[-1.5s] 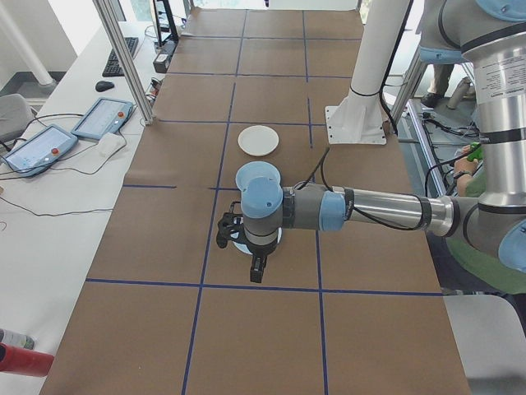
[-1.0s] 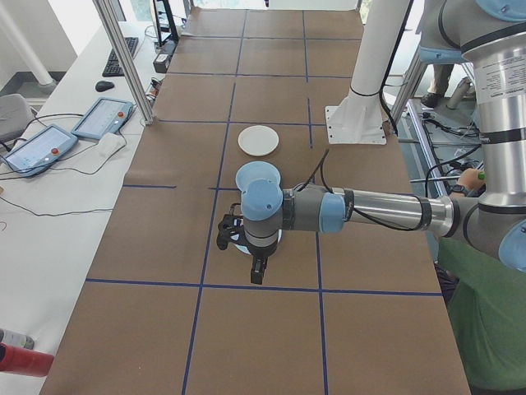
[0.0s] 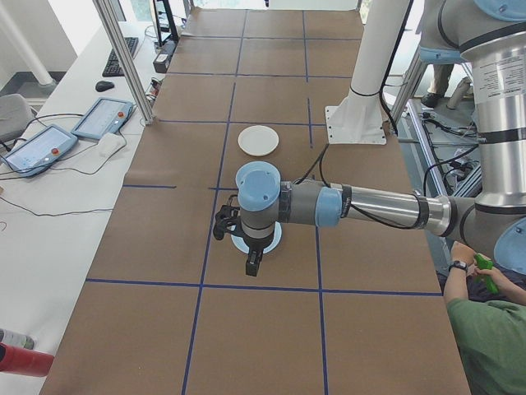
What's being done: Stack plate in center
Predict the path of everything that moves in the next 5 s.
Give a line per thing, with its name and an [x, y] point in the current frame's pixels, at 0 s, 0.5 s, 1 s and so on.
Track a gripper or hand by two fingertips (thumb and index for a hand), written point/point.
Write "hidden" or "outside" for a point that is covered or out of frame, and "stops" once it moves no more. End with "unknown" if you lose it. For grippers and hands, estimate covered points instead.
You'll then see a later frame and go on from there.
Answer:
light blue plate: [256, 235] [256, 235] [256, 235] [256, 231] [256, 227] [255, 222] [248, 203] [242, 185] [249, 174] [252, 174] [255, 176]
green-handled reacher stick: [480, 262] [478, 272] [475, 283] [472, 276] [467, 266] [464, 256] [467, 251] [462, 226] [446, 221] [452, 215] [463, 209]
robot gripper: [248, 275]/[255, 276] [243, 271]/[250, 272] [238, 267]/[245, 267] [239, 262]/[246, 263] [241, 257]/[247, 258] [242, 251]/[248, 252] [235, 236]/[241, 237] [230, 212]/[236, 213] [240, 199]/[245, 200] [244, 199]/[249, 199] [247, 201]/[252, 202]
hand on the left: [473, 253]/[476, 251] [473, 265]/[474, 262] [473, 276]/[471, 272] [474, 278]/[471, 274] [476, 278]/[471, 273] [477, 279]/[471, 273] [481, 283]/[475, 276] [475, 276]/[470, 268] [478, 290]/[472, 281] [476, 288]/[468, 280] [473, 284]/[463, 276]
hand on the right: [479, 270]/[475, 273] [478, 275]/[474, 275] [478, 280]/[474, 277] [476, 279]/[472, 278] [474, 278]/[470, 278] [473, 276]/[469, 279] [477, 276]/[472, 278] [473, 274]/[476, 269] [467, 275]/[470, 270] [469, 276]/[467, 269] [472, 276]/[465, 269]

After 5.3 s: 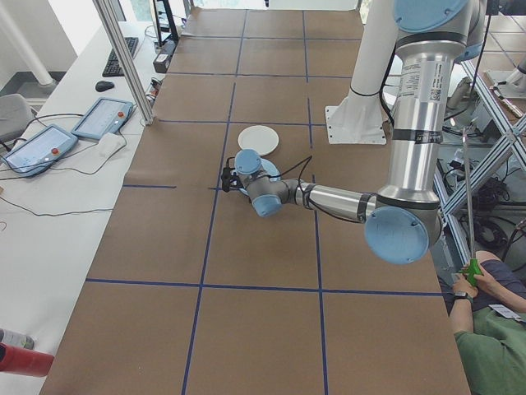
green-handled reacher stick: [469, 206] [471, 204] [472, 202] [475, 202] [477, 202] [479, 201] [479, 198] [479, 194] [479, 191] [476, 194] [467, 199]
robot gripper: [248, 202]/[253, 203] [247, 202]/[252, 203] [247, 201]/[252, 202] [251, 187]/[255, 187] [255, 169]/[260, 170] [260, 154]/[265, 155] [262, 154]/[267, 155] [264, 154]/[269, 155] [266, 155]/[271, 156] [266, 155]/[271, 156] [261, 160]/[266, 161]
hand on the right: [474, 276]/[464, 268] [473, 278]/[464, 268] [472, 280]/[464, 268] [473, 278]/[463, 268] [475, 275]/[462, 268] [476, 272]/[462, 268] [474, 270]/[463, 263] [472, 267]/[464, 258] [470, 265]/[464, 255] [466, 264]/[456, 259] [466, 264]/[457, 261]

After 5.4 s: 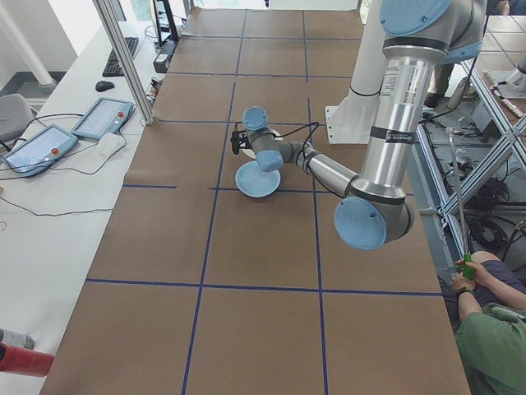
white plate: [261, 144] [260, 158] [258, 172] [257, 178] stops
green-handled reacher stick: [459, 202] [469, 200] [480, 198] [479, 198] [470, 200] [460, 202] [454, 212] [454, 234] [456, 251] hidden hidden
robot gripper: [256, 165]/[261, 165] [252, 180]/[257, 181] [248, 196]/[253, 197] [246, 203]/[251, 204] [246, 203]/[251, 204] [246, 203]/[251, 204] [233, 213]/[238, 214] [210, 240]/[217, 241] [196, 267]/[204, 268] [198, 275]/[206, 277] [200, 284]/[208, 285]
hand on the right: [466, 263]/[457, 263] [466, 264]/[457, 262] [465, 264]/[456, 262] [465, 265]/[456, 262] [464, 265]/[455, 263] [463, 266]/[455, 264] [462, 266]/[455, 265] [464, 267]/[457, 269] [469, 271]/[462, 273] [470, 274]/[463, 273] [471, 276]/[464, 274]

